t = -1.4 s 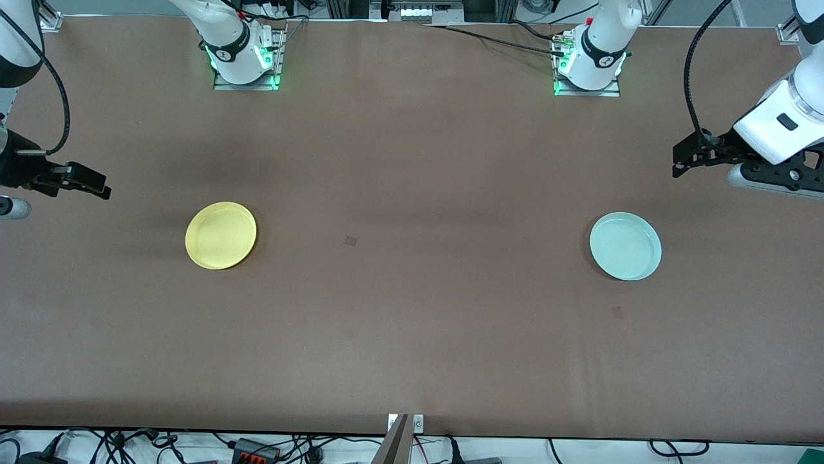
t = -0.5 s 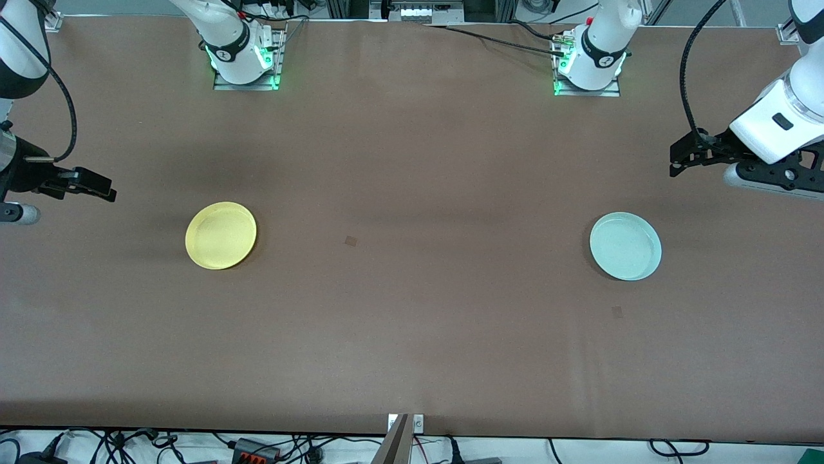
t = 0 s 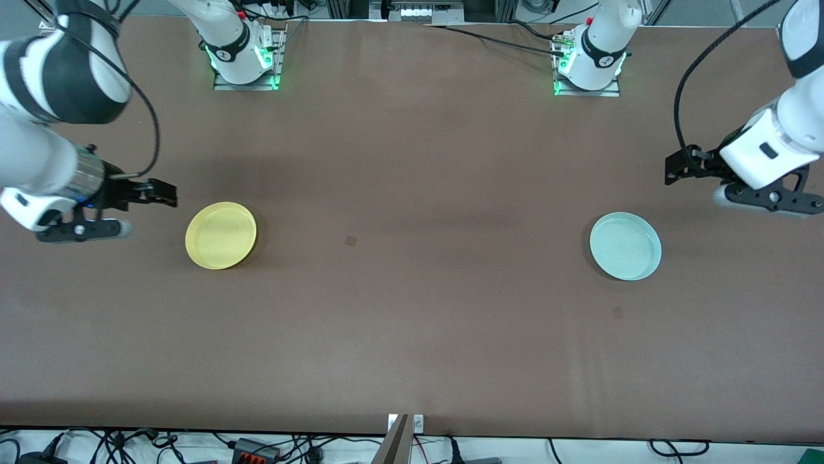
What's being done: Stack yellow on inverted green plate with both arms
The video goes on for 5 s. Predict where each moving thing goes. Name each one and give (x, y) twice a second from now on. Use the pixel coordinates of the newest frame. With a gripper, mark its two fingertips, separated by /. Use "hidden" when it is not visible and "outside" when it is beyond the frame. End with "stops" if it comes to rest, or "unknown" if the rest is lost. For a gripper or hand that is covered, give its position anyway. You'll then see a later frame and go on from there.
yellow plate: (220, 235) (220, 235) (220, 235) (220, 235) (220, 235) (220, 235) (217, 236) (213, 238) (225, 242) (265, 244) (280, 242)
pale green plate: (626, 246) (626, 246) (626, 246) (626, 246) (622, 244) (611, 249) (568, 247) (513, 241) (484, 228) (474, 220) (466, 218)
robot's left gripper: (668, 180)/(719, 188) (657, 227)/(699, 232) (657, 248)/(691, 260) (648, 251)/(670, 263) (650, 257)/(651, 258) (645, 263)/(646, 263) (608, 256)/(609, 256) (543, 232)/(544, 232) (497, 210)/(498, 209) (483, 202)/(489, 198) (425, 206)/(455, 200)
robot's right gripper: (127, 206)/(172, 203) (143, 214)/(184, 212) (140, 218)/(177, 220) (159, 227)/(192, 229) (170, 224)/(201, 227) (180, 223)/(199, 225) (188, 225)/(190, 225) (183, 228)/(184, 228) (180, 239)/(181, 239) (228, 240)/(229, 240) (240, 234)/(241, 234)

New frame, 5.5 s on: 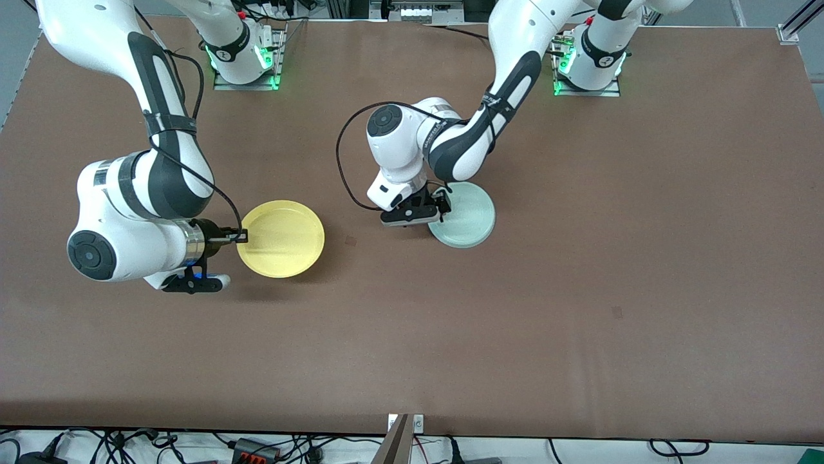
yellow plate: (279, 238) (318, 228) (389, 217) (417, 214) (446, 212) (459, 211) stops
robot's left gripper: (406, 223)/(440, 219) (479, 246)/(517, 246) (558, 253)/(602, 256) (591, 208)/(641, 211) (622, 185)/(671, 194) (620, 176)/(669, 184) (622, 164)/(671, 172) (634, 162)/(683, 171) (663, 160)/(714, 165) stops
robot's right gripper: (239, 233)/(240, 233) (278, 222)/(279, 222) (353, 211)/(354, 211) (409, 205)/(410, 205) (421, 202)/(421, 202) (424, 201)/(425, 202) (429, 199)/(431, 200) (409, 206)/(434, 210) (306, 228)/(344, 236) (207, 249)/(247, 260) (130, 247)/(173, 258)

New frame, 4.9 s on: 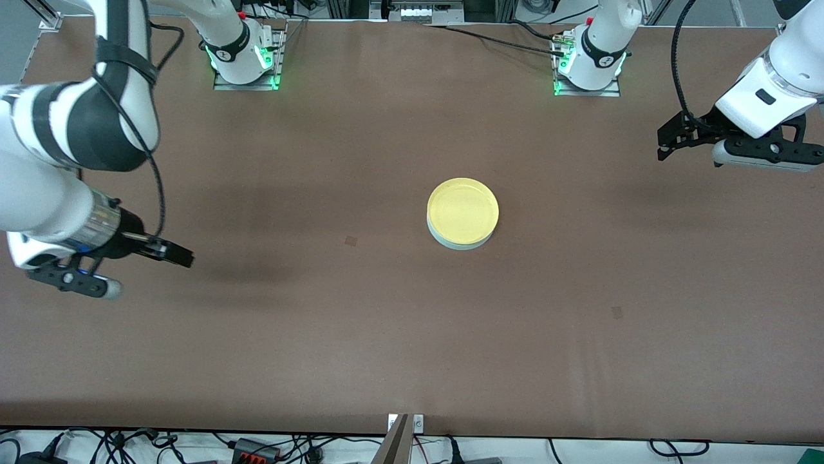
robot's right gripper: (148, 250)/(190, 262) (51, 228)/(98, 238) (14, 200)/(63, 208) (33, 182)/(83, 188) (41, 168)/(91, 173) (36, 172)/(87, 176) (34, 173)/(85, 177) (39, 172)/(90, 175) (48, 169)/(99, 171) stops

